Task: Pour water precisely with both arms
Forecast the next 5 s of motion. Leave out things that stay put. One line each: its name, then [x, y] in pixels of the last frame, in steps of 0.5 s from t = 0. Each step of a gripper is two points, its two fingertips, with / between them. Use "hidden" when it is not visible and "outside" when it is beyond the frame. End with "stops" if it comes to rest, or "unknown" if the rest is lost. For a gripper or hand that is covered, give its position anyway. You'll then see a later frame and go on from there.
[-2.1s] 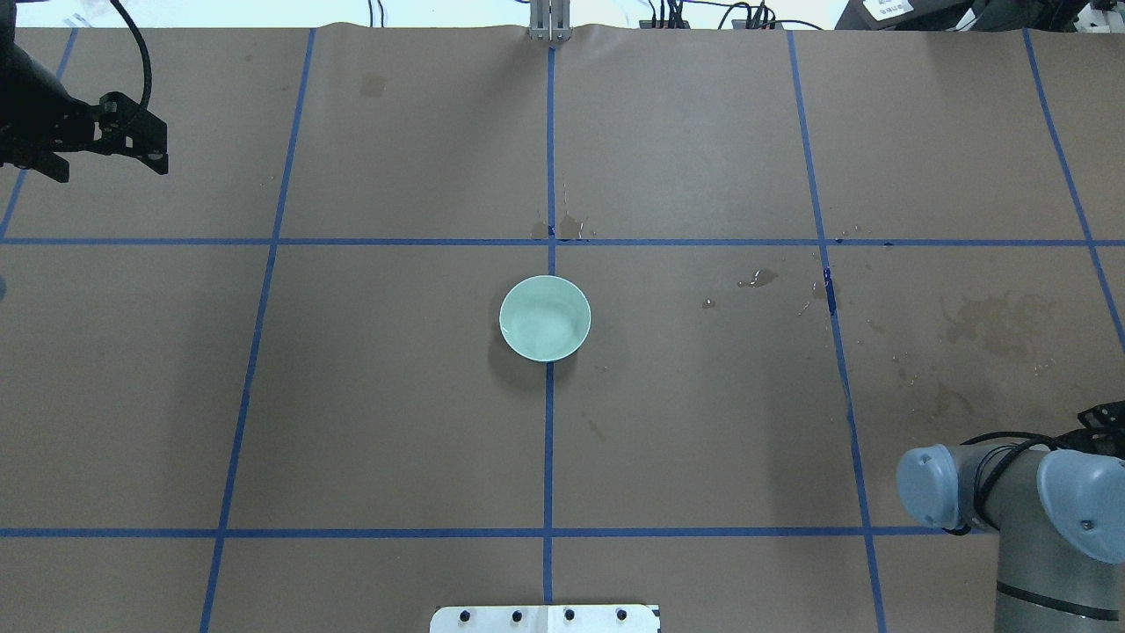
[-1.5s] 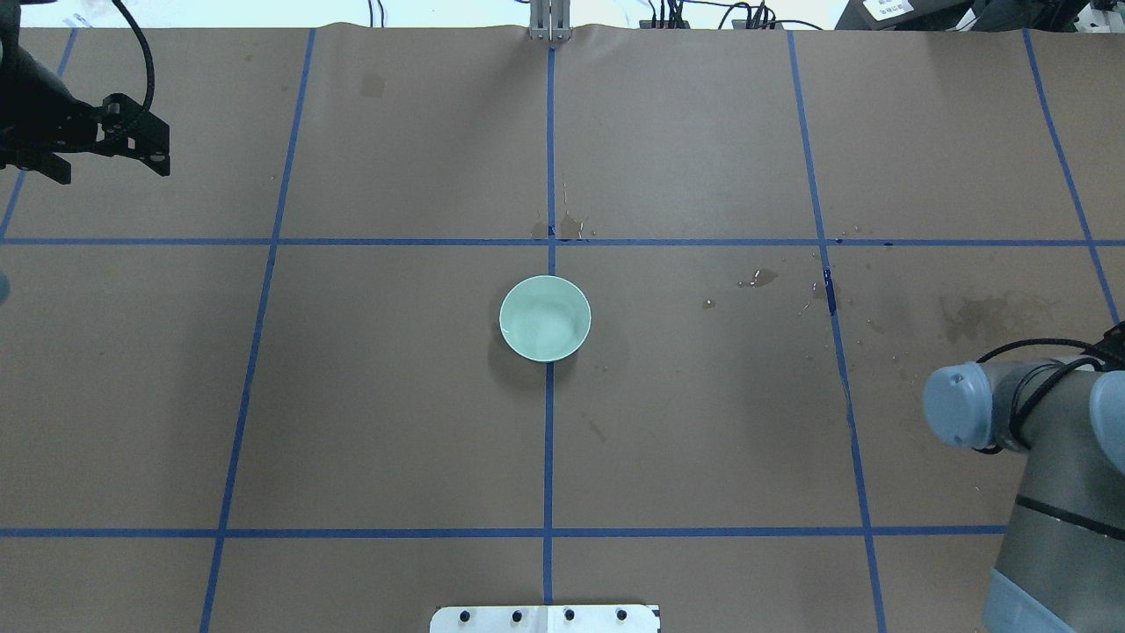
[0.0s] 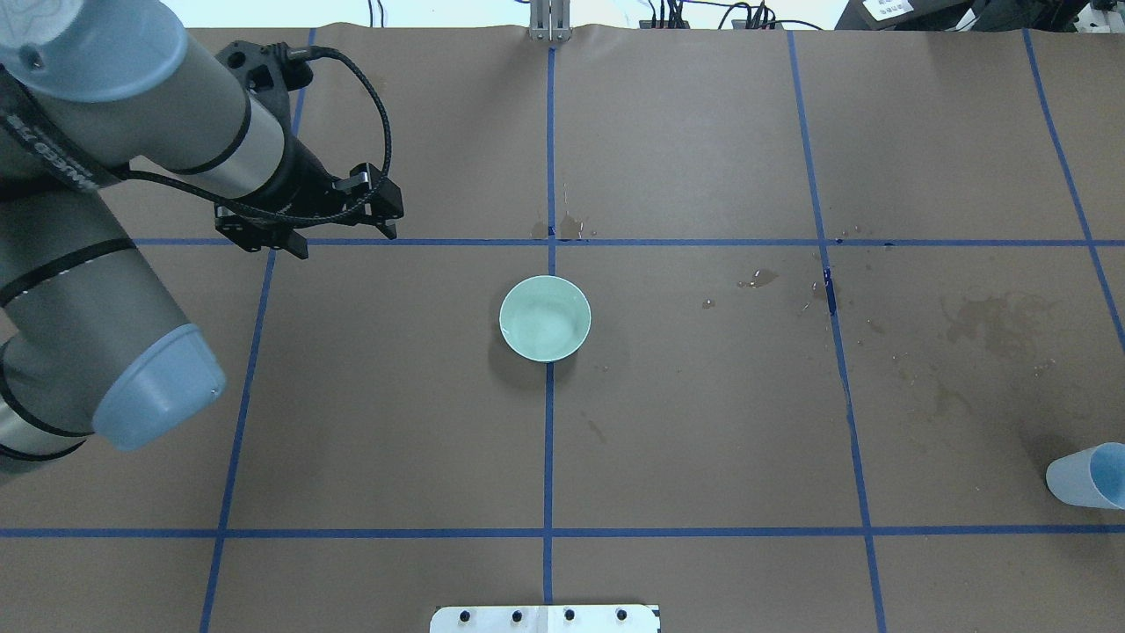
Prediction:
pale green bowl: [545, 318] [545, 318] [545, 318] [545, 318] [547, 318] [548, 318] [561, 307] [488, 243] [298, 243] [156, 289] [65, 350]
robot's left gripper: [314, 250]/[395, 232] [410, 279]/[478, 257] [461, 298]/[524, 276] [470, 315]/[529, 296] [483, 325]/[531, 310] [504, 328]/[523, 322] [521, 321]/[522, 320] [449, 260]/[450, 260] [255, 253]/[256, 253] [104, 298]/[106, 298] [26, 359]/[27, 358]

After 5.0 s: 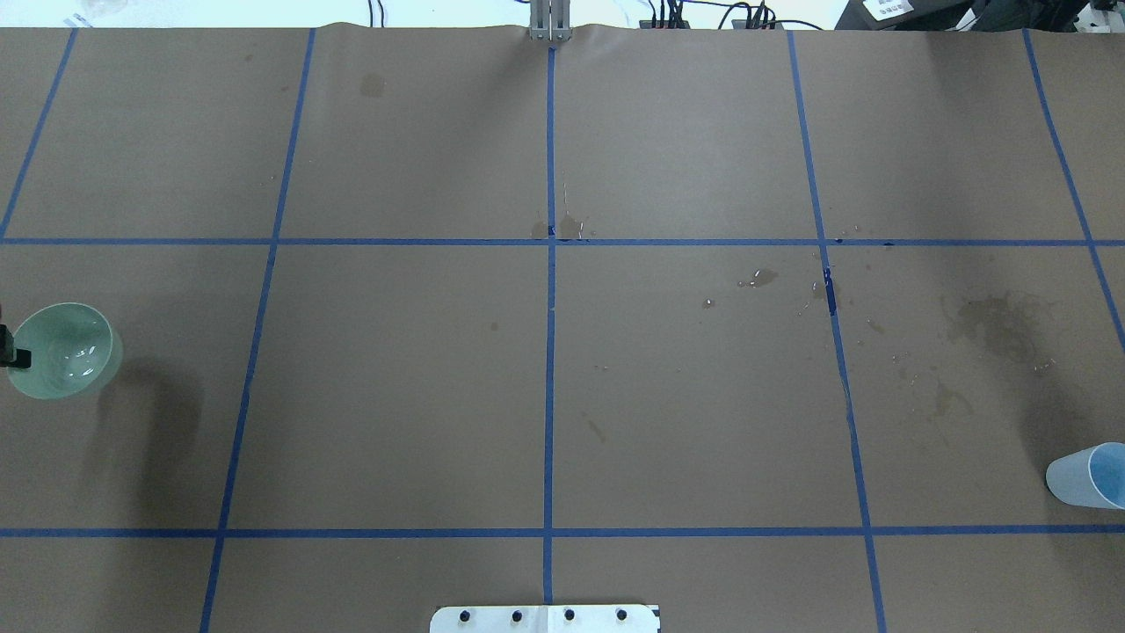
pale green bowl: [65, 350] [38, 375] [28, 388] [26, 393] stops
robot's left gripper: [26, 358]/[27, 358] outside outside outside outside outside outside outside outside outside outside

